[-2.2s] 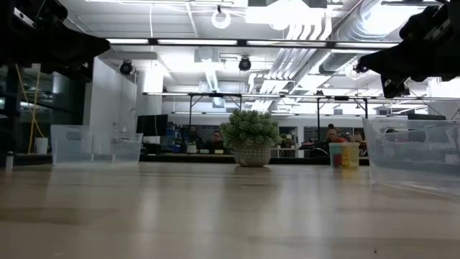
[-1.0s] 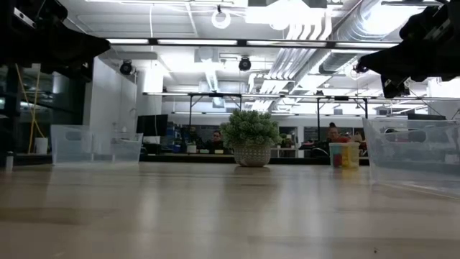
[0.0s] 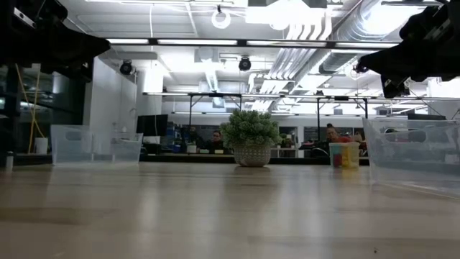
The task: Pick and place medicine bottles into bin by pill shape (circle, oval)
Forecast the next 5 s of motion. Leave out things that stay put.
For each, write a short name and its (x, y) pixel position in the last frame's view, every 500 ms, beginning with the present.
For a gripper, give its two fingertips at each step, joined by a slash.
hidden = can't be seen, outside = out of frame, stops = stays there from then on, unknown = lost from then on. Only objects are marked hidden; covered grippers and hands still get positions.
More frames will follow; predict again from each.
robot's left gripper: (114, 47)/(114, 47) (114, 47)/(114, 47) outside outside outside outside outside outside outside stops
robot's right gripper: (360, 64)/(360, 64) (360, 64)/(360, 64) (360, 64)/(360, 64) (360, 64)/(360, 64) (371, 0)/(371, 0) outside outside (333, 42)/(335, 43) (348, 100)/(366, 103) (349, 133)/(367, 134) (345, 150)/(364, 150)

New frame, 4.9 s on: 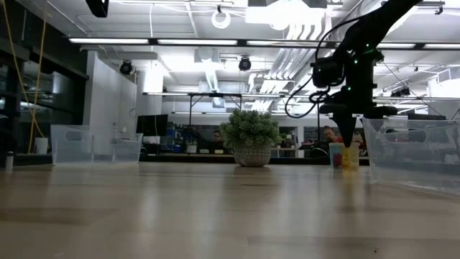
pale yellow medicine bottle: (354, 155) (355, 155) (356, 155) (352, 136) (339, 91) (344, 60) (388, 38) (419, 108) (420, 158) stops
robot's right gripper: (348, 148)/(366, 148) (346, 152)/(360, 152) (350, 153)/(360, 152) (345, 128)/(354, 128) (334, 82)/(341, 87) (339, 49)/(344, 59) (383, 26)/(384, 40) (410, 98)/(412, 105) (407, 144)/(410, 145) (399, 145)/(404, 147) (407, 145)/(416, 150)

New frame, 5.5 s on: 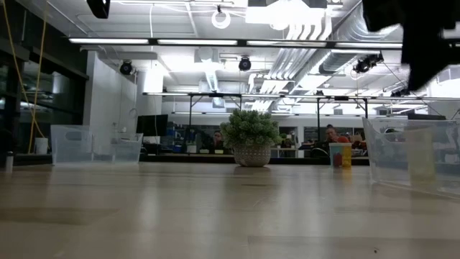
robot's left gripper: outside outside outside outside outside (143, 3)/outside outside (4, 66)/outside outside outside outside
robot's right gripper: (402, 63)/(410, 89) outside/(298, 15) (295, 26)/(300, 41) (300, 10)/(300, 11) outside outside outside (297, 2)/(297, 2) (298, 9)/(298, 9) (299, 12)/(299, 12) (300, 16)/(300, 16)

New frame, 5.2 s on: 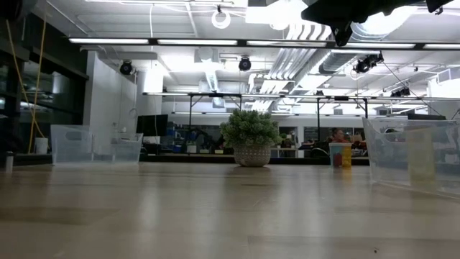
translucent green medicine bottle: hidden hidden hidden hidden hidden (83, 61) (153, 51) (168, 41) (179, 39) (188, 43) (192, 44)
robot's left gripper: outside outside outside outside outside (108, 67)/(106, 56) (165, 52)/(159, 45) (177, 42)/(171, 35) (184, 46)/(183, 38) (190, 46)/(189, 38) (193, 45)/(192, 38)
robot's right gripper: (300, 16)/(300, 16) (301, 21)/(301, 21) (301, 22)/(301, 22) (301, 23)/(301, 23) (299, 13)/(299, 13) (297, 1)/(297, 1) (290, 0)/(290, 0) outside/(254, 17) (198, 19)/(205, 45) (184, 36)/(197, 55) (185, 38)/(194, 52)

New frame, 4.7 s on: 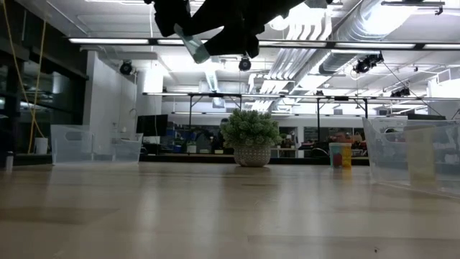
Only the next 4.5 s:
translucent green medicine bottle: (192, 44) (193, 45) (193, 45) (195, 44) (211, 47) (280, 45) (311, 16) hidden hidden hidden
robot's left gripper: (193, 44)/(192, 36) (194, 45)/(193, 38) (194, 46)/(194, 39) (194, 45)/(193, 35) (187, 20)/(183, 4) outside outside outside outside outside
robot's right gripper: (183, 36)/(196, 55) (185, 38)/(192, 49) (187, 40)/(191, 48) (186, 40)/(191, 47) (199, 47)/(203, 52) (284, 47)/(285, 53) outside/(303, 10) outside/(304, 2) outside outside

